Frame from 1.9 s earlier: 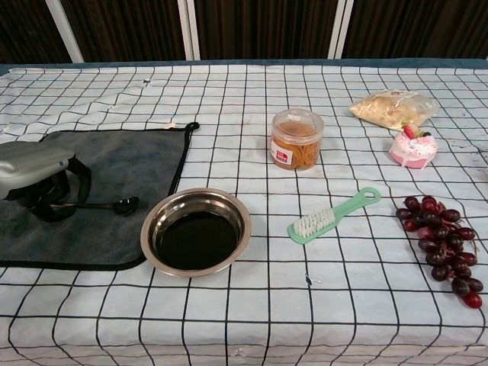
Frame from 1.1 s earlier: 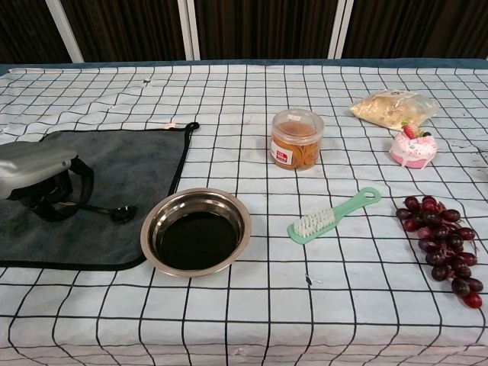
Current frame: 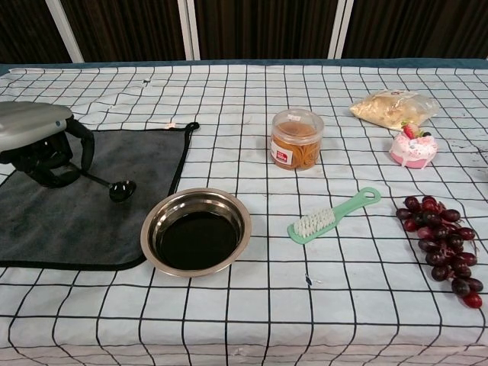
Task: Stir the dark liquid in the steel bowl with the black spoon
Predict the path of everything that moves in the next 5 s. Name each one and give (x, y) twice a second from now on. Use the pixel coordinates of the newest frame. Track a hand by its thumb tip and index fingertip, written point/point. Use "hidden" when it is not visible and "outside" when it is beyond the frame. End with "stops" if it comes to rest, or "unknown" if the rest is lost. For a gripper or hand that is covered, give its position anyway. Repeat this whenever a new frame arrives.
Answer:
black spoon: (99, 181) (163, 153) (223, 178) (222, 184) (210, 192) (217, 202) (217, 222) (190, 225) (187, 211) (218, 211) (198, 223)
silver robot hand: (76, 175)/(85, 168) (138, 129)/(151, 123) (212, 149)/(227, 142) (217, 157)/(232, 149) (205, 165)/(218, 156) (211, 174)/(225, 165) (213, 195)/(227, 186) (186, 198)/(200, 189) (181, 183)/(196, 174) (213, 185)/(228, 176) (193, 193)/(208, 184)

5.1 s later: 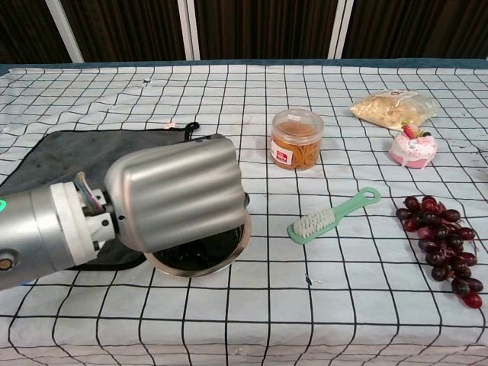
black spoon: (191, 226) (186, 204) (219, 218) (195, 232) (170, 214) (208, 216) (216, 223) (192, 219) (215, 211) (217, 219) (203, 205)
silver robot hand: (186, 194)/(201, 185) (182, 175)/(197, 165) (215, 191)/(230, 181) (190, 204)/(205, 195) (160, 185)/(174, 176) (203, 188)/(217, 179) (213, 195)/(228, 186) (187, 188)/(201, 179) (209, 180)/(223, 171) (211, 188)/(226, 178) (196, 172)/(210, 163)

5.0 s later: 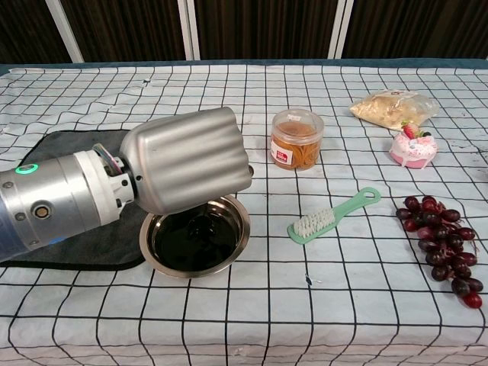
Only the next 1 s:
black spoon: (203, 205) (201, 220) (200, 217)
silver robot hand: (196, 172)/(210, 163) (194, 184)/(215, 174) (174, 146)/(256, 115)

